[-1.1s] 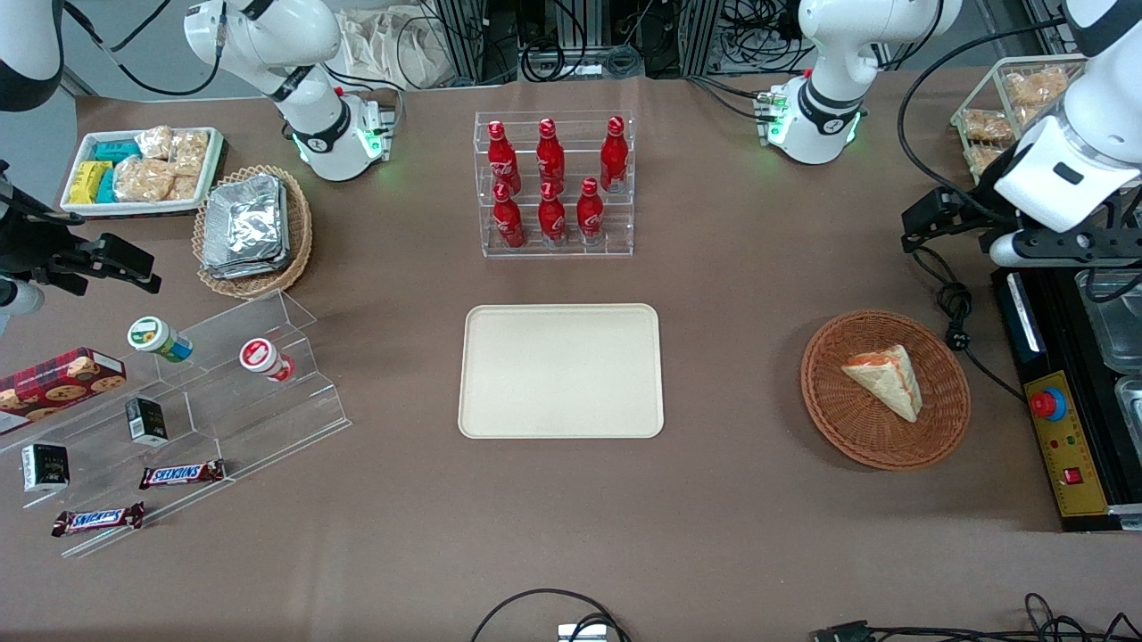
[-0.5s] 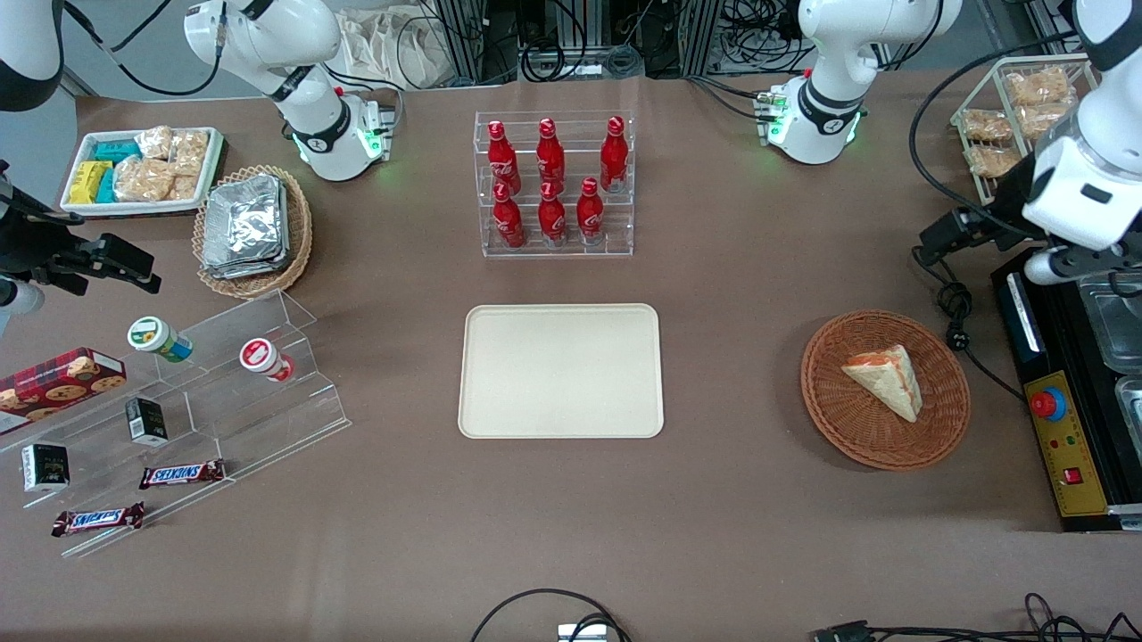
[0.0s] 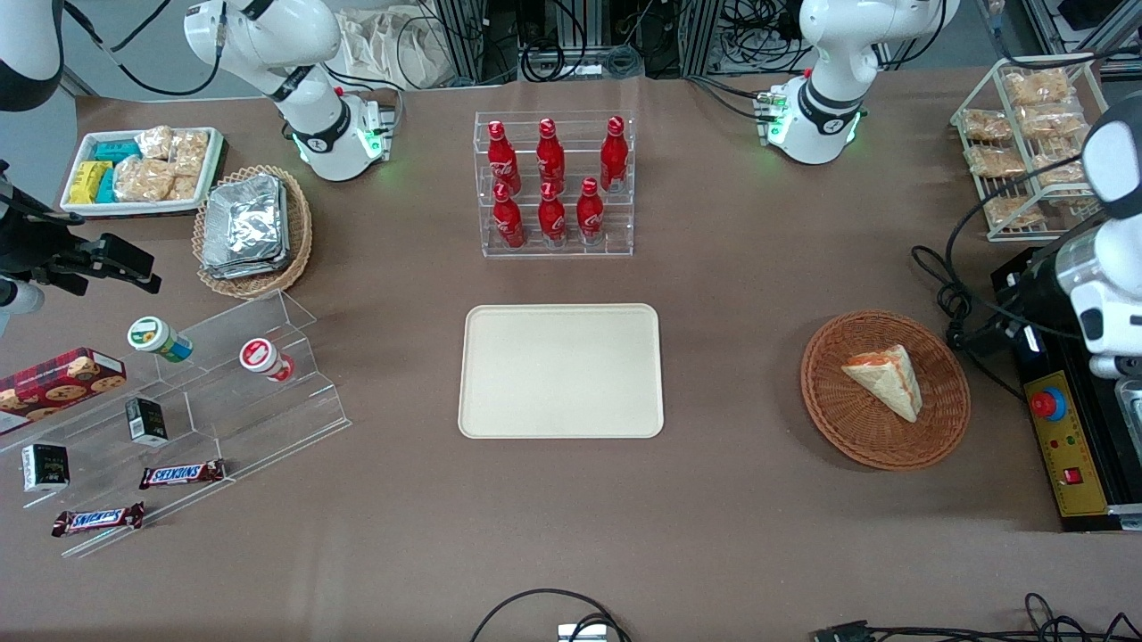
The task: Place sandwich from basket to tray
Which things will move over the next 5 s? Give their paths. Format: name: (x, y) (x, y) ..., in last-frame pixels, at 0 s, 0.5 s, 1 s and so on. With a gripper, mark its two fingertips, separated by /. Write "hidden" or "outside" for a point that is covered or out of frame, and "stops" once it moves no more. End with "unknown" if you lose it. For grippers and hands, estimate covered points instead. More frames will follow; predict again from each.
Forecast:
triangular sandwich: (887, 380) (887, 380) (887, 380) (887, 380) (883, 379) (847, 368) (775, 355) (778, 356) (766, 359) (700, 364) (653, 366)
gripper: (963, 340)/(1001, 298) (920, 375)/(942, 331) (891, 388)/(913, 348) (871, 391)/(887, 361) (880, 377)/(890, 361) (836, 354)/(845, 347) (764, 334)/(775, 328) (756, 332)/(767, 327) (771, 336)/(782, 331) (688, 336)/(700, 333) (643, 341)/(653, 339)

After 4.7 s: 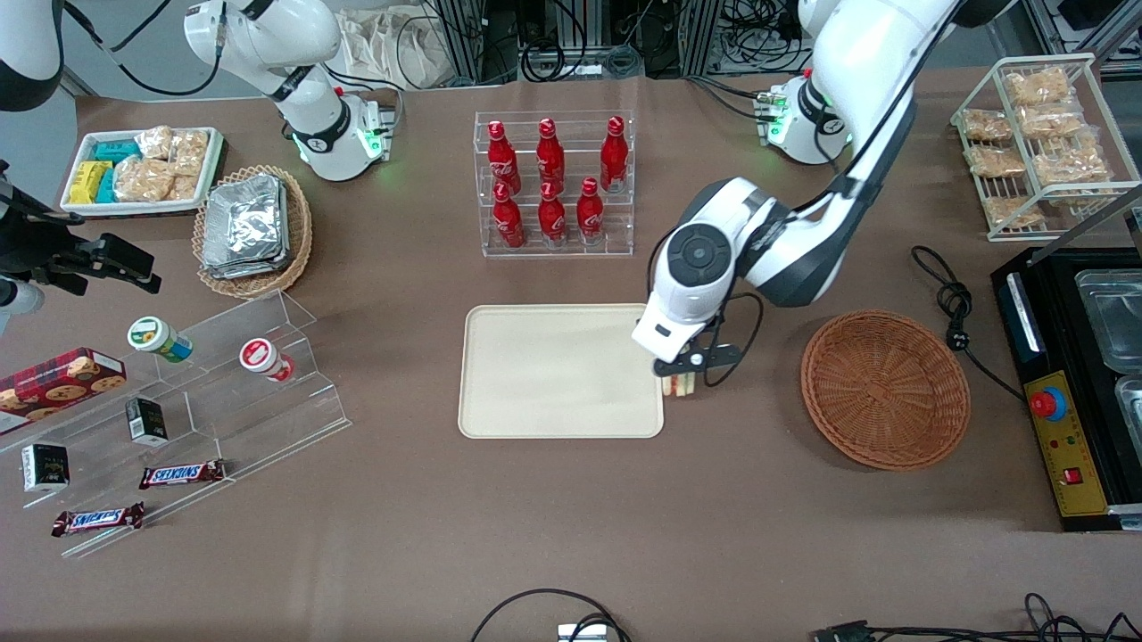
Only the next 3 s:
triangular sandwich: (676, 366) (642, 366) (637, 367) stops
gripper: (670, 338)/(681, 336) (643, 344)/(651, 344) (628, 350)/(638, 350) (615, 354)/(655, 351) (614, 358)/(662, 354) (727, 343)/(790, 333) (910, 266)/(985, 263)

